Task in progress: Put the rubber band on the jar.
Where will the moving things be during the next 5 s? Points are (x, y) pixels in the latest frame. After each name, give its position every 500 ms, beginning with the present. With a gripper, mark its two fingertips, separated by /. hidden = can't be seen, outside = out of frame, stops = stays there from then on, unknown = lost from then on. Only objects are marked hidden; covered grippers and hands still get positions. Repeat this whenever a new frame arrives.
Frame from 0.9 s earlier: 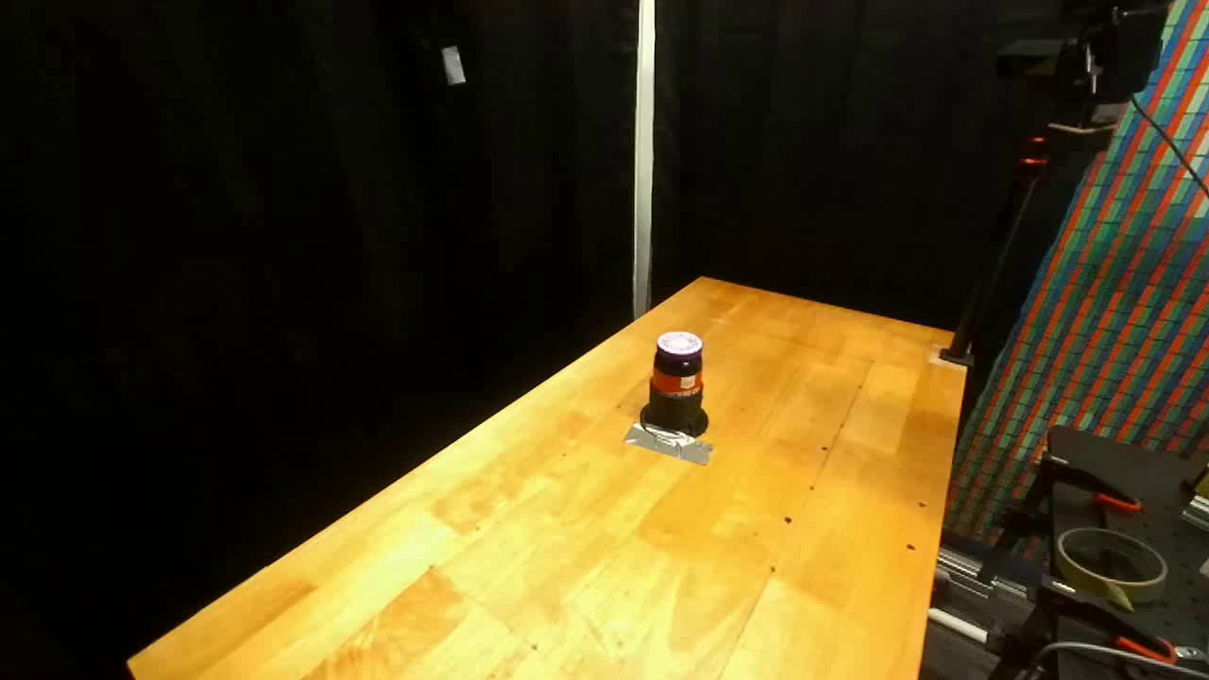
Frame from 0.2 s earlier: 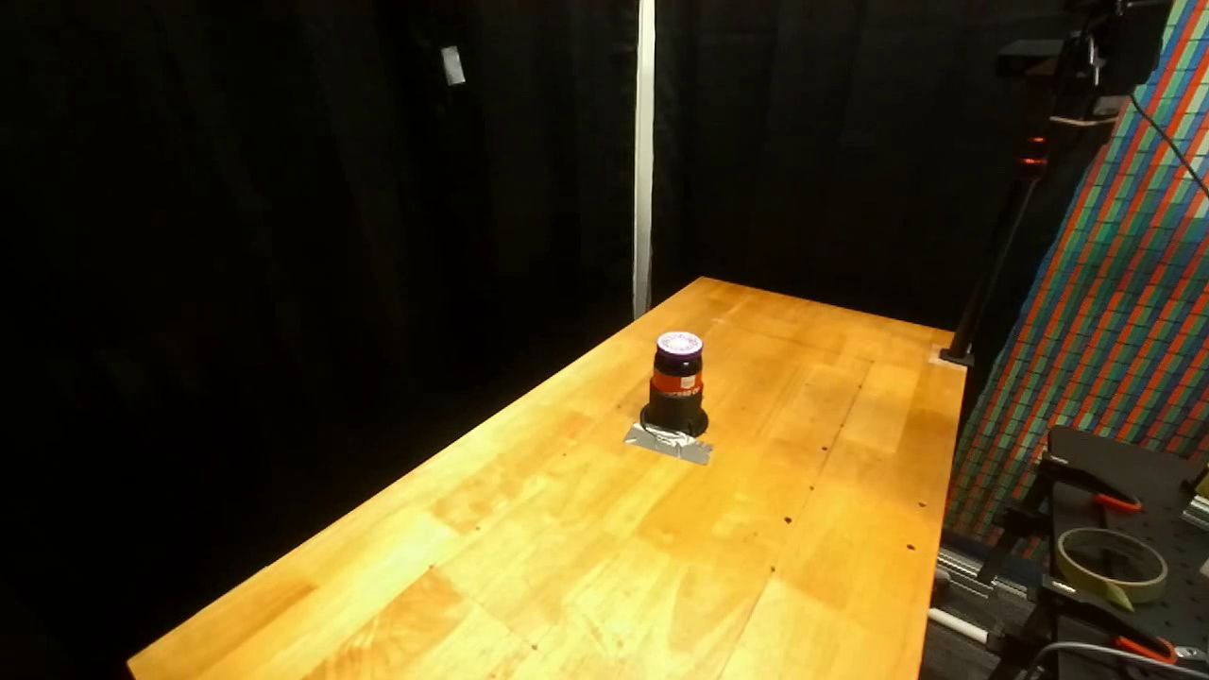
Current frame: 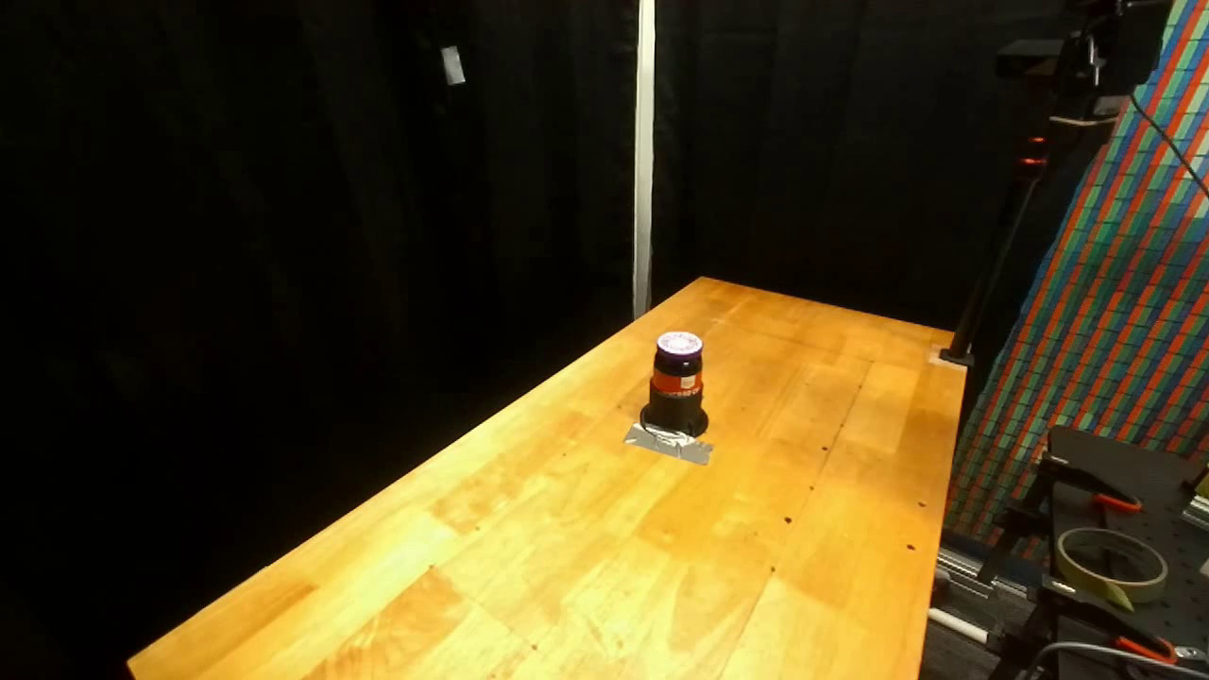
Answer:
rubber band: (1079, 119) (969, 147) (780, 251) (711, 306) (678, 330) (665, 340) (664, 348) (667, 353) (675, 352) (681, 353) (684, 357)
gripper: (1056, 141)/(1087, 144) (957, 157)/(967, 168) (789, 246)/(772, 271) (718, 300)/(694, 324) (693, 320)/(668, 344) (679, 329)/(653, 353) (674, 337)/(649, 360) (676, 346)/(651, 370) (689, 345)/(666, 369) (708, 351)/(688, 371) (718, 362)/(699, 382)

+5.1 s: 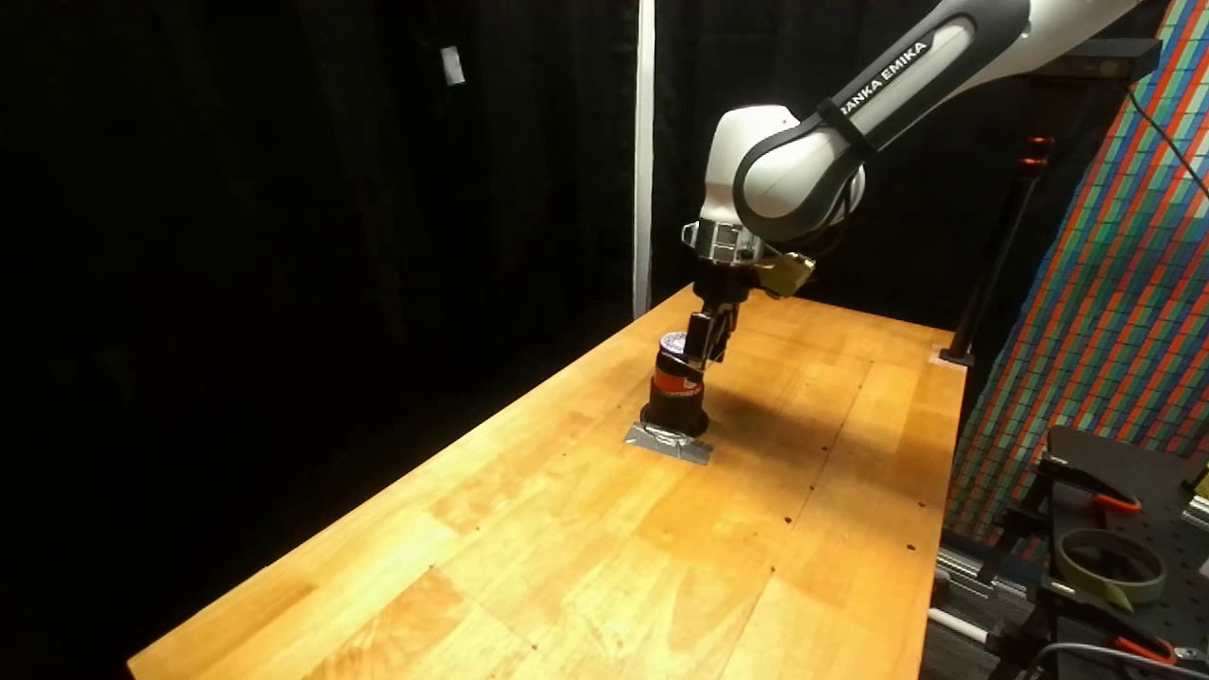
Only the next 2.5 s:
gripper: (715, 361)/(696, 381) (717, 359)/(695, 383) (723, 362)/(709, 377) (714, 366)/(712, 368) (709, 361)/(708, 363) (721, 364)/(720, 366)

